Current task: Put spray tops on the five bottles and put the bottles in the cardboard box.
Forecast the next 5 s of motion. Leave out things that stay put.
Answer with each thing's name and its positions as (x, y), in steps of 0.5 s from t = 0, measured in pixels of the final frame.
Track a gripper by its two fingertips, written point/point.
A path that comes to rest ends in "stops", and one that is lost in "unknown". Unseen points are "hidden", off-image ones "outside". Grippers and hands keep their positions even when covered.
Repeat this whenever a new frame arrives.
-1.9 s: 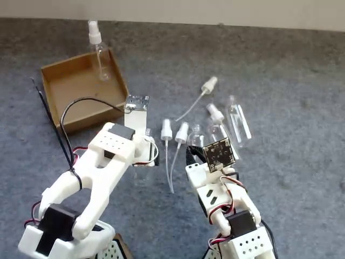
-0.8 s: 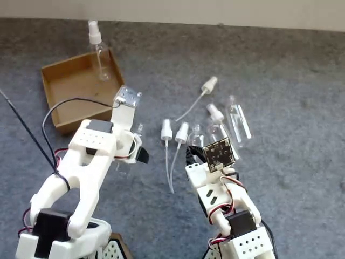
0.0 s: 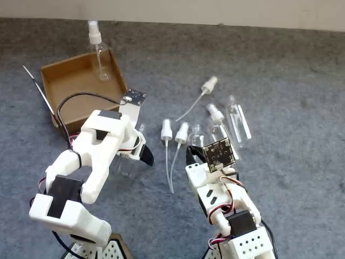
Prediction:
clear plastic bottle: (132, 152) (131, 149) (131, 136) (129, 123) (124, 127) (117, 136) (101, 131) (87, 131) (86, 131) (86, 131) (94, 132)
white spray top with tube: (167, 141) (167, 141) (167, 141) (167, 141) (167, 141) (167, 141) (167, 141) (167, 141) (166, 141) (165, 141) (163, 131)
left gripper: (120, 154)/(152, 165) (120, 153)/(147, 162) (122, 141)/(146, 148) (118, 133)/(144, 138) (113, 135)/(141, 140) (106, 137)/(138, 141) (87, 132)/(123, 131) (74, 131)/(110, 125) (72, 132)/(108, 125) (73, 132)/(109, 126) (81, 131)/(117, 128)
right gripper: (188, 148)/(190, 146) (188, 148)/(190, 146) (188, 148)/(190, 146) (188, 148)/(190, 146) (189, 153)/(192, 151) (190, 158)/(194, 156) (184, 152)/(188, 150) (166, 142)/(174, 138) (158, 135)/(173, 130) (156, 137)/(171, 132) (156, 126)/(166, 123)

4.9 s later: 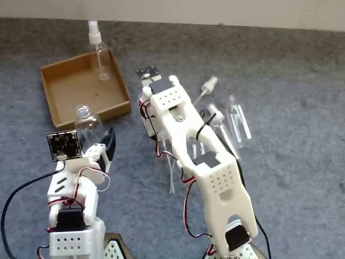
clear plastic bottle: (89, 132) (112, 133) (128, 132) (169, 150) (181, 158) (181, 159) stops
white spray top with tube: (164, 140) (162, 96) (183, 58) (211, 47) (216, 47) (221, 52) (224, 62) (225, 72) (216, 86) (199, 111) (193, 132)
left gripper: (76, 132)/(113, 127) (101, 131)/(135, 131) (119, 131)/(156, 132) (158, 146)/(193, 158) (168, 149)/(205, 166) (168, 148)/(205, 167) (168, 148)/(206, 166) (168, 148)/(206, 166) (168, 148)/(206, 166) (169, 148)/(206, 169) (172, 150)/(205, 174)
right gripper: (157, 137)/(167, 133) (154, 84)/(164, 80) (175, 47)/(190, 44) (198, 36)/(223, 32) (202, 37)/(229, 33) (207, 41)/(234, 38) (209, 52)/(237, 48) (211, 62)/(238, 59) (203, 78)/(228, 75) (188, 108)/(209, 104) (183, 132)/(204, 128)

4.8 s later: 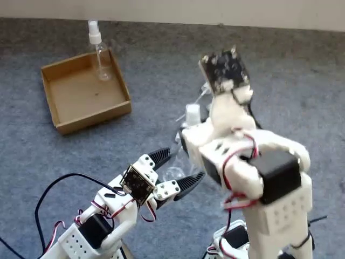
clear plastic bottle: (182, 160) (183, 161) (183, 163) (182, 162) (175, 155) (164, 141) (149, 129) (157, 134) (150, 131) stops
white spray top with tube: (192, 128) (195, 138) (197, 148) (196, 148) (189, 135) (176, 118) (152, 106) (160, 114) (152, 107) stops
left gripper: (171, 149)/(205, 173) (173, 151)/(205, 177) (174, 152)/(204, 181) (172, 151)/(203, 179) (163, 144)/(199, 163) (151, 131)/(191, 142) (132, 117)/(177, 122) (140, 119)/(186, 128) (134, 120)/(180, 126) stops
right gripper: (181, 128)/(202, 124) (185, 138)/(207, 133) (189, 148)/(212, 142) (192, 158)/(220, 147) (193, 161)/(224, 146) (193, 161)/(224, 146) (192, 162)/(223, 147) (201, 167)/(219, 153) (197, 171)/(208, 164) (196, 173)/(199, 170) (191, 181)/(195, 178)

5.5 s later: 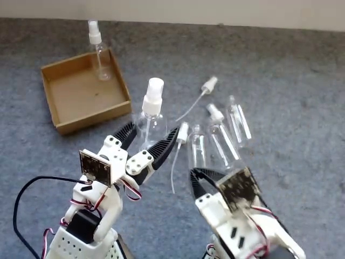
clear plastic bottle: (150, 131) (149, 128) (156, 131) (162, 134) (163, 135) (163, 135) (159, 134) (152, 130) (107, 116) (77, 97) (73, 78)
white spray top with tube: (152, 106) (145, 107) (150, 112) (159, 115) (160, 116) (161, 116) (146, 125) (130, 127) (88, 116) (65, 90) (70, 57)
left gripper: (135, 122)/(179, 127) (131, 118)/(178, 121) (138, 119)/(186, 125) (146, 122)/(193, 131) (147, 122)/(194, 133) (147, 122)/(194, 133) (145, 122)/(192, 132) (136, 119)/(184, 127) (85, 109)/(134, 104) (55, 92)/(100, 85) (56, 76)/(95, 73)
right gripper: (190, 170)/(194, 168) (183, 160)/(186, 158) (175, 157)/(179, 155) (168, 160)/(172, 157) (162, 160)/(165, 158) (160, 157)/(163, 155) (166, 147)/(169, 145) (168, 143)/(171, 141) stops

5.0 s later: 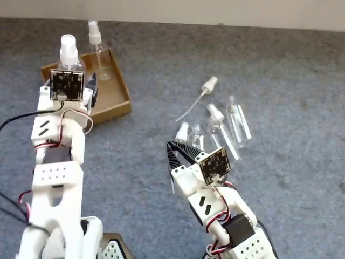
clear plastic bottle: (73, 78) (65, 72) (52, 70) (52, 70) (52, 70) (52, 70) (54, 72) (54, 73) (59, 74) stops
white spray top with tube: (70, 57) (60, 48) (40, 45) (40, 46) (40, 46) (40, 47) (44, 51) (44, 51) (52, 54) stops
left gripper: (56, 76)/(95, 73) (49, 72)/(83, 67) (42, 71)/(71, 63) (42, 70)/(70, 62) (43, 69)/(70, 60) (43, 68)/(70, 59) (44, 72)/(71, 63) (45, 72)/(72, 64) (44, 72)/(84, 65) (42, 71)/(89, 66) (37, 70)/(88, 66)
right gripper: (167, 143)/(170, 141) (167, 143)/(170, 141) (167, 143)/(170, 141) (167, 143)/(170, 141) (167, 143)/(170, 141) (167, 143)/(170, 141) (172, 140)/(175, 139) (173, 140)/(176, 138) (173, 140)/(176, 138) (173, 140)/(176, 138) (182, 137)/(185, 135)

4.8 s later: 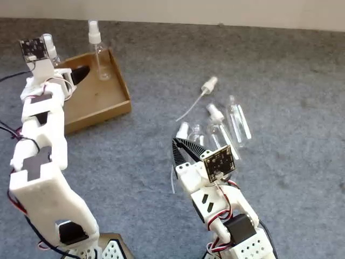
clear plastic bottle: (198, 154) (198, 154) (198, 154) (198, 154) (198, 154) (197, 154) (194, 154) (191, 154) (190, 152) (172, 135) (135, 126)
left gripper: (40, 71)/(89, 66) (33, 70)/(86, 65) (75, 98)/(131, 101) (129, 132)/(188, 146) (165, 143)/(198, 153) (183, 148)/(207, 154) (184, 151)/(210, 156) (182, 153)/(207, 157) (180, 150)/(205, 155) (162, 129)/(192, 138) (121, 121)/(157, 128)
right gripper: (173, 140)/(176, 138) (196, 132)/(199, 130) (218, 143)/(222, 141) (241, 158)/(245, 157) (246, 168)/(250, 167) (247, 172)/(251, 171) (247, 172)/(251, 171) (247, 172)/(251, 171) (247, 172)/(251, 171) (251, 165)/(255, 164) (256, 158)/(260, 157)

